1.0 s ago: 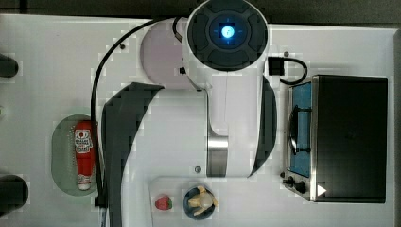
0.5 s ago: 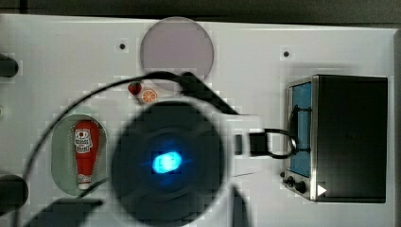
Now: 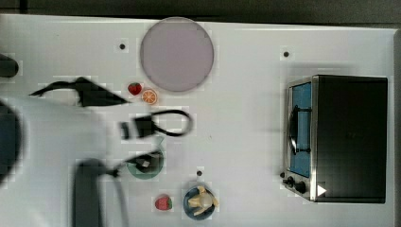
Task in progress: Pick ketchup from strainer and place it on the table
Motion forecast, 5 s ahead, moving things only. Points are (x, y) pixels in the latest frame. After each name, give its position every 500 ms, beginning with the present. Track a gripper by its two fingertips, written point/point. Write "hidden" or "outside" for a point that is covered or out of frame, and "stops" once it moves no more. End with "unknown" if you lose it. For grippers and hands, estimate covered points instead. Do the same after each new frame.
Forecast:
red ketchup bottle: hidden (86, 152) (86, 152) (86, 152) (86, 152) (87, 152) (87, 150) (80, 146) (84, 126) (143, 98) hidden
gripper: (148, 153)/(109, 131) (90, 153)/(52, 144) (71, 157)/(35, 154) (82, 155)/(51, 155) (91, 163)/(63, 162) (92, 154)/(66, 154) (88, 151)/(70, 150) (82, 154)/(63, 152) (72, 135)/(49, 131) (144, 108)/(120, 102) (237, 106)/(216, 97)

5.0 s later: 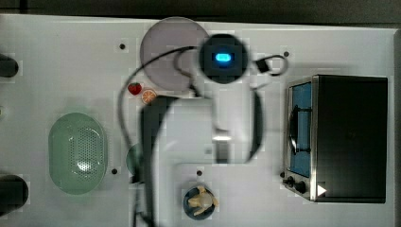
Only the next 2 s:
red ketchup bottle: hidden hidden (221, 129) (212, 132) (212, 132)
gripper: (231, 105)/(210, 96) (257, 127)/(238, 117) (229, 139)/(211, 132) (226, 137)/(201, 128) (236, 127)/(208, 114)

